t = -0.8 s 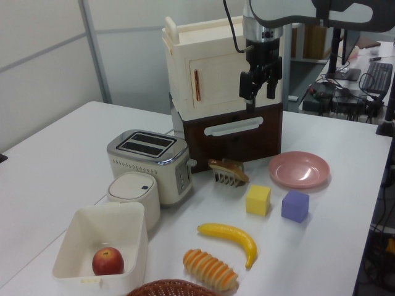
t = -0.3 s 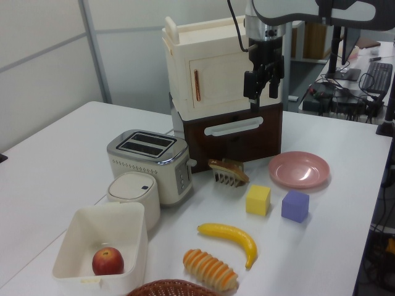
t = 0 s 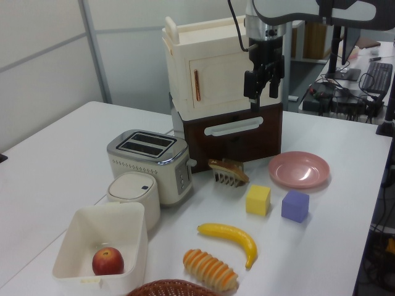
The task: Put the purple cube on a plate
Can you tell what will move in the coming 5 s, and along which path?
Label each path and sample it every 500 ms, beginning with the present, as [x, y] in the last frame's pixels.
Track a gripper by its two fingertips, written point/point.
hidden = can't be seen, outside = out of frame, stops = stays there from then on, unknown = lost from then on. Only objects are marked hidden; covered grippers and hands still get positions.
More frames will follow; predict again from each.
gripper: [273, 98]/[255, 111] [274, 114]/[257, 126] [286, 154]/[266, 168] [313, 156]/[292, 169] [308, 174]/[289, 189] [302, 176]/[283, 191] [301, 181]/[282, 195] [318, 180]/[297, 194] [311, 186]/[293, 201] [309, 181]/[291, 196] [308, 182]/[290, 197]

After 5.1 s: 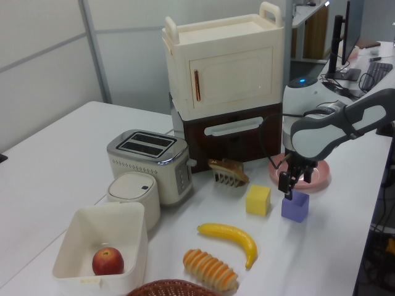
purple cube: [295, 206] [295, 206] [295, 206] [295, 206] [295, 205] [305, 177] [303, 166] [300, 161] [302, 161] [301, 165] [299, 168]
gripper: [307, 182]/[289, 198] [304, 185]/[287, 201] [304, 189]/[289, 206] [302, 196]/[288, 214] [299, 201]/[291, 212] [308, 176]/[297, 185] [312, 155]/[300, 163] [304, 159]/[292, 166] [309, 159]/[296, 166] [314, 155]/[293, 166] [305, 156]/[285, 168]

